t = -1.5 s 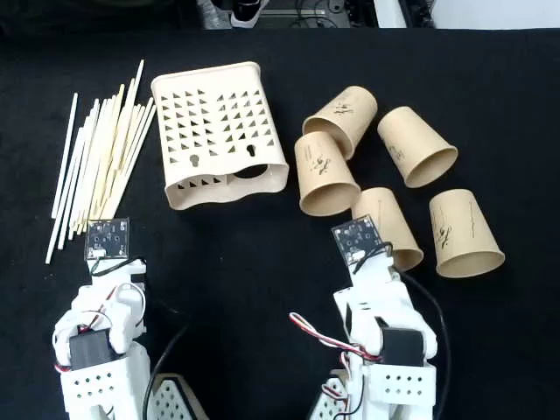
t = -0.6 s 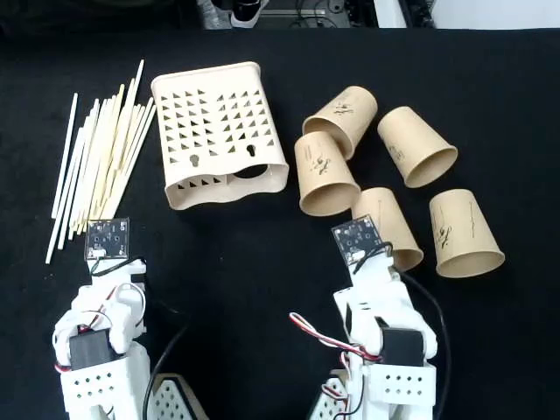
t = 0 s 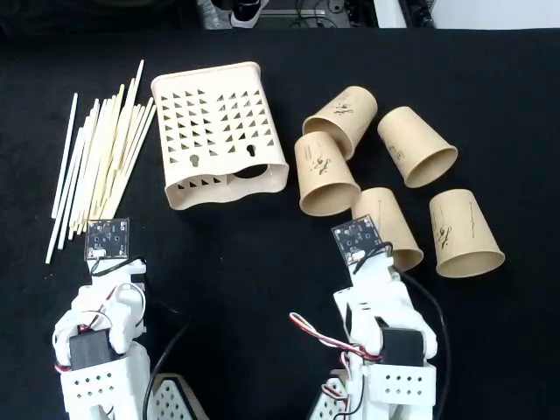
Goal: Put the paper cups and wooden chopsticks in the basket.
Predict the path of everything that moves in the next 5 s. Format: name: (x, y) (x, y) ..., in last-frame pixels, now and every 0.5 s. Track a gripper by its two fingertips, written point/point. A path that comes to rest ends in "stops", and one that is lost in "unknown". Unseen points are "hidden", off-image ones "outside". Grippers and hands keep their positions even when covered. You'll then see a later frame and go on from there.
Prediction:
beige plastic basket: (220, 136) (220, 136) (220, 136) (219, 135) (220, 132) (231, 136) (214, 163) (213, 193) (216, 199) stops
left gripper: (110, 254)/(117, 254) (124, 226)/(141, 227) (138, 197)/(165, 200) (155, 194)/(194, 202) (163, 177)/(188, 180) (167, 168)/(174, 171) (143, 171)/(151, 173) (137, 176)/(151, 176) (131, 181)/(190, 176) (77, 182)/(147, 170) (34, 235)/(52, 229)
right gripper: (361, 252)/(367, 249) (354, 253)/(361, 250) (347, 254)/(354, 250) (344, 255)/(351, 251) (347, 254)/(354, 249) (347, 254)/(354, 249) (347, 254)/(354, 249) (347, 254)/(354, 249) (347, 255)/(357, 248) (348, 260)/(371, 238) (343, 215)/(372, 185)

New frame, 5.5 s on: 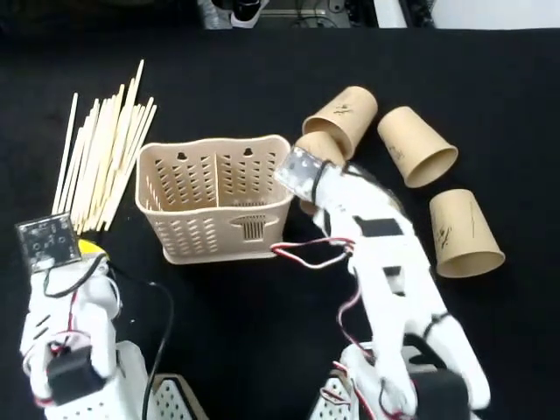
brown paper cup: (326, 174) (316, 184) (330, 186) (314, 177) (294, 169) (284, 165) (274, 162) (266, 159) (260, 155) (251, 153) (251, 149)
left gripper: (63, 245)/(81, 241) (79, 252)/(87, 250) (87, 251)/(102, 252) (91, 250)/(109, 253) stops
right gripper: (333, 191)/(348, 166) (329, 186)/(335, 179) (350, 197)/(357, 190) (346, 187)/(355, 178) (325, 171)/(335, 162) (306, 161)/(315, 153) (286, 151)/(294, 144) (277, 143)/(285, 136) (274, 136)/(282, 128) (262, 134)/(270, 126) (267, 132)/(275, 125)

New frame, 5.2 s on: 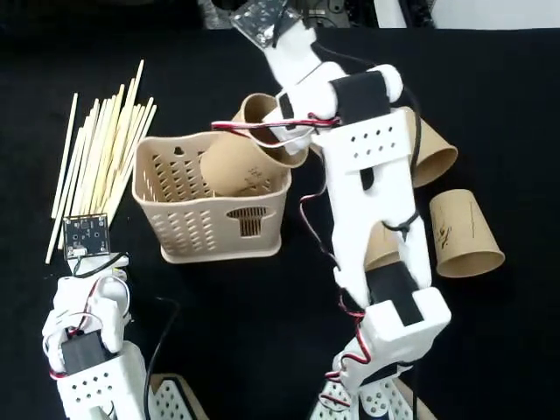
beige plastic basket: (214, 193) (216, 185) (217, 176) (218, 171) (218, 171) (218, 171) (222, 166) (235, 184) (232, 200) (230, 205) (228, 206)
brown paper cup: (254, 146) (250, 155) (247, 164) (245, 170) (245, 170) (245, 170) (253, 155) (269, 179) (266, 201) (264, 201) (263, 197)
left gripper: (91, 250)/(109, 253) (91, 250)/(109, 253) (91, 250)/(109, 253) (76, 220)/(101, 219) (38, 144)/(83, 134) (128, 109)/(166, 107) (154, 139)/(163, 140) (165, 171)/(173, 172) (159, 187)/(167, 189) (157, 192)/(165, 194) (137, 200)/(163, 202)
right gripper: (275, 130)/(283, 123) (273, 136)/(288, 125) (272, 141)/(294, 126) (311, 157)/(335, 137) (409, 188)/(430, 161) (435, 205)/(455, 178) (437, 213)/(457, 186) (433, 235)/(453, 207) (415, 255)/(431, 226) (394, 262)/(407, 233) (386, 260)/(400, 231)

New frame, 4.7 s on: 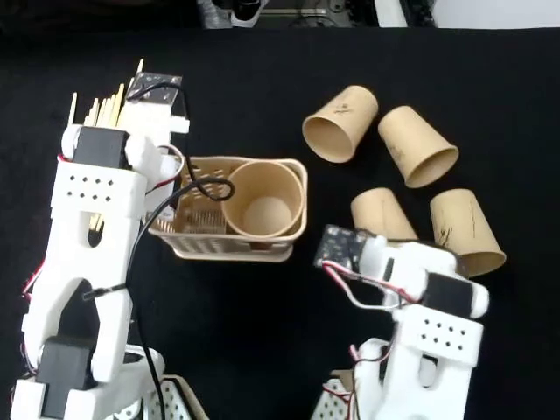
brown paper cup: (263, 201) (263, 194) (262, 186) stops
brown paper cup: (386, 233) (385, 232) (384, 231) (383, 230) (383, 229) (383, 229) (378, 215) (369, 190) (361, 165) (333, 169) (306, 174)
left gripper: (156, 194)/(164, 196) (125, 203)/(162, 205) (94, 212)/(160, 215) (61, 229)/(126, 215) (44, 252)/(97, 229) (66, 261)/(117, 255) (83, 261)/(134, 265) stops
right gripper: (386, 265)/(398, 235) (386, 256)/(401, 228) (385, 247)/(404, 222) (390, 247)/(414, 223) (393, 251)/(414, 222) (393, 247)/(406, 223) (393, 224)/(403, 209) (393, 192)/(403, 180) (394, 159)/(403, 151) (358, 161)/(367, 153) (322, 162)/(331, 154)

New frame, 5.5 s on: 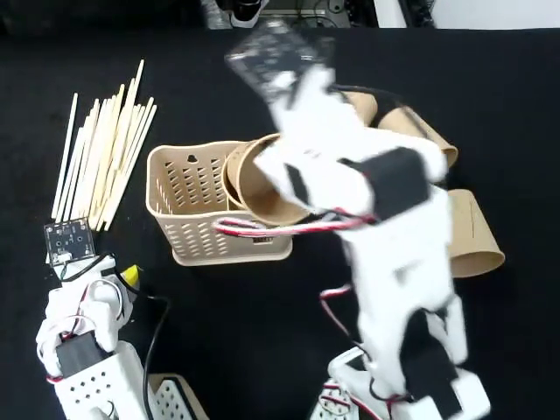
beige plastic basket: (227, 200) (227, 200) (227, 200) (227, 200) (227, 200) (227, 200) (227, 200) (227, 200) (227, 200) (225, 178) (226, 196)
brown paper cup: (262, 183) (262, 183) (262, 183) (262, 183) (262, 183) (262, 183) (262, 183) (262, 183) (262, 183) (255, 153) (259, 176)
brown paper cup: (278, 179) (262, 177) (261, 177) (261, 177) (261, 177) (261, 177) (261, 177) (261, 177) (261, 177) (255, 145) (259, 170)
brown paper cup: (340, 123) hidden (340, 123) (340, 123) (340, 123) (339, 129) (342, 147) (311, 181) (275, 196) (271, 173) (282, 165)
right gripper: (286, 164)/(295, 156) (263, 148)/(287, 133) (361, 142)/(385, 112) (337, 138)/(362, 109) (336, 129)/(350, 114) (352, 129)/(359, 123) (362, 134)/(370, 127) (338, 165)/(348, 155) (294, 173)/(303, 165) (285, 147)/(294, 139) (292, 137)/(300, 129)

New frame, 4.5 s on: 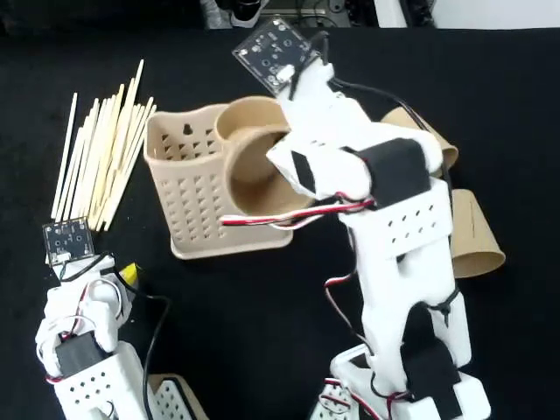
beige plastic basket: (225, 178) (226, 196) stops
brown paper cup: (255, 153) (259, 176) stops
brown paper cup: (255, 145) (259, 170) stops
brown paper cup: (271, 173) (282, 165) (283, 149) (260, 166) stops
brown paper cup: (417, 147) (417, 147) (417, 147) (417, 147) (417, 147) (413, 152) (409, 157) (401, 152) (364, 126) (291, 164) (275, 173)
left gripper: (84, 261)/(135, 263) (84, 261)/(135, 263) (84, 261)/(135, 263) (84, 261)/(135, 263) (85, 261)/(136, 266) (85, 261)/(136, 266) (85, 261)/(136, 266) (85, 261)/(136, 266) (85, 261)/(130, 265) (85, 259)/(107, 261) (91, 254)/(102, 253)
right gripper: (285, 147)/(294, 139) (292, 137)/(300, 129) (290, 136)/(297, 129) (270, 136)/(296, 119) (417, 154)/(435, 125) (419, 153)/(432, 132) (420, 153)/(430, 139) (418, 143)/(425, 136) (389, 116)/(398, 108) (319, 149)/(329, 140) (300, 155)/(309, 147)

